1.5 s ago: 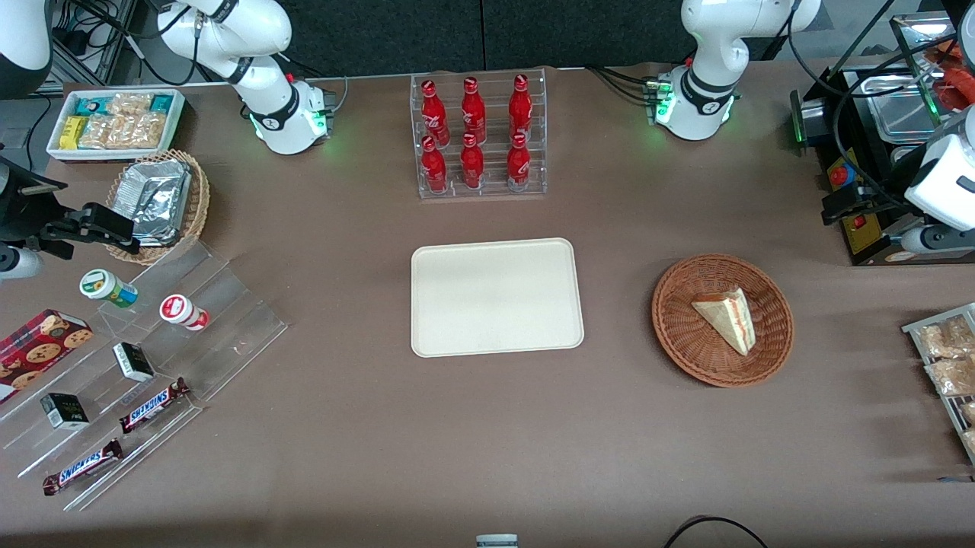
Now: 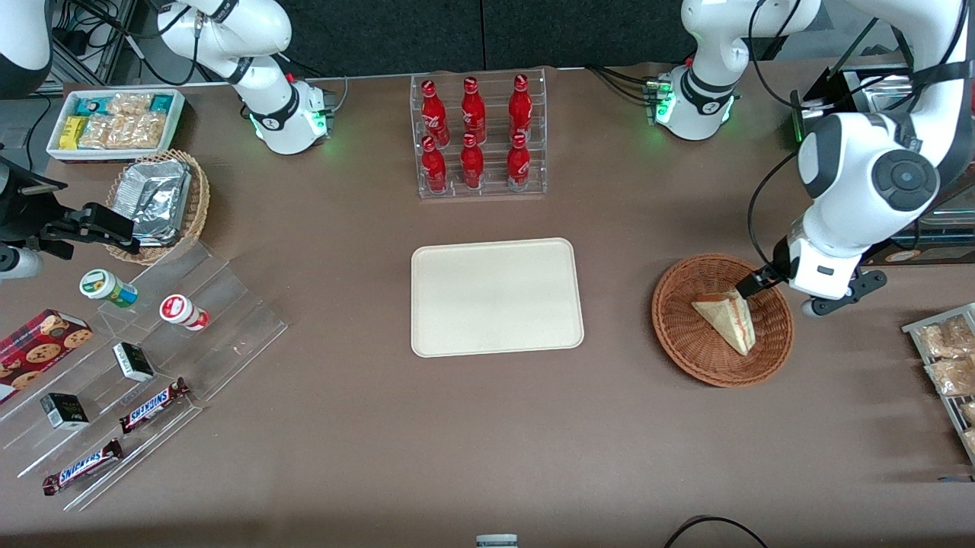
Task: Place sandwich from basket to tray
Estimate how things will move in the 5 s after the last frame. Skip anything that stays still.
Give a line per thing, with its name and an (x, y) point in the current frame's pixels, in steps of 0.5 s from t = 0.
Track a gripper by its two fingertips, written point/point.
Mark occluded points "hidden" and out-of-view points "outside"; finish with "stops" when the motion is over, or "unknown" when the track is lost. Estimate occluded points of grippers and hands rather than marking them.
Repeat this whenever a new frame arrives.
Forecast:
triangular sandwich: (728, 318) (728, 318) (728, 318) (729, 319) (718, 318) (674, 311) (603, 305) (548, 299) (513, 295) stops
gripper: (744, 295)/(784, 274) (730, 309)/(766, 289) (722, 316)/(757, 296) (720, 315)/(742, 298) (729, 309)/(738, 301) (689, 300)/(695, 297) (598, 278)/(605, 276) (539, 278)/(545, 278) (509, 278)/(515, 277) stops

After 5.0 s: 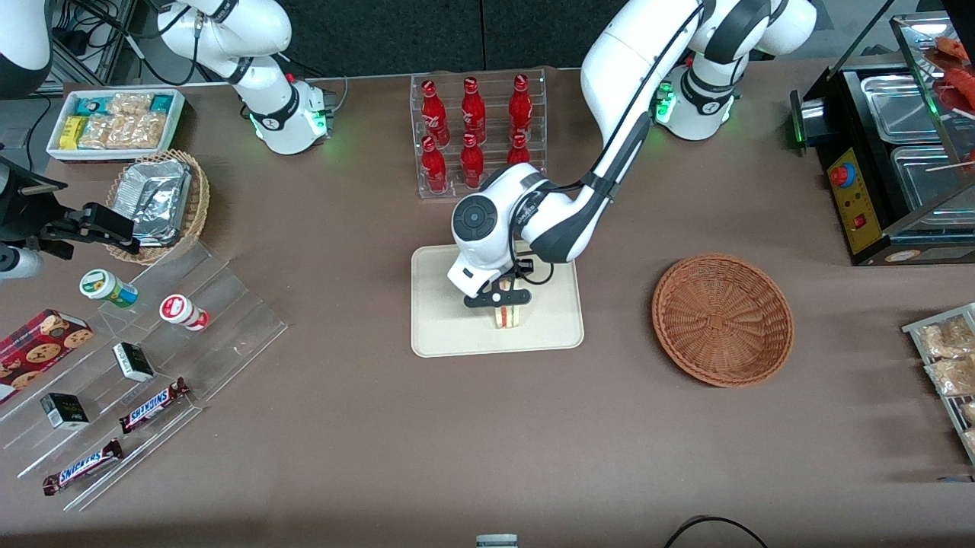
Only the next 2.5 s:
gripper: (503, 281)/(510, 280) (490, 282)/(521, 279) (480, 284)/(522, 279) (534, 310)/(580, 300) (600, 320)/(648, 310) (672, 282)/(724, 275)

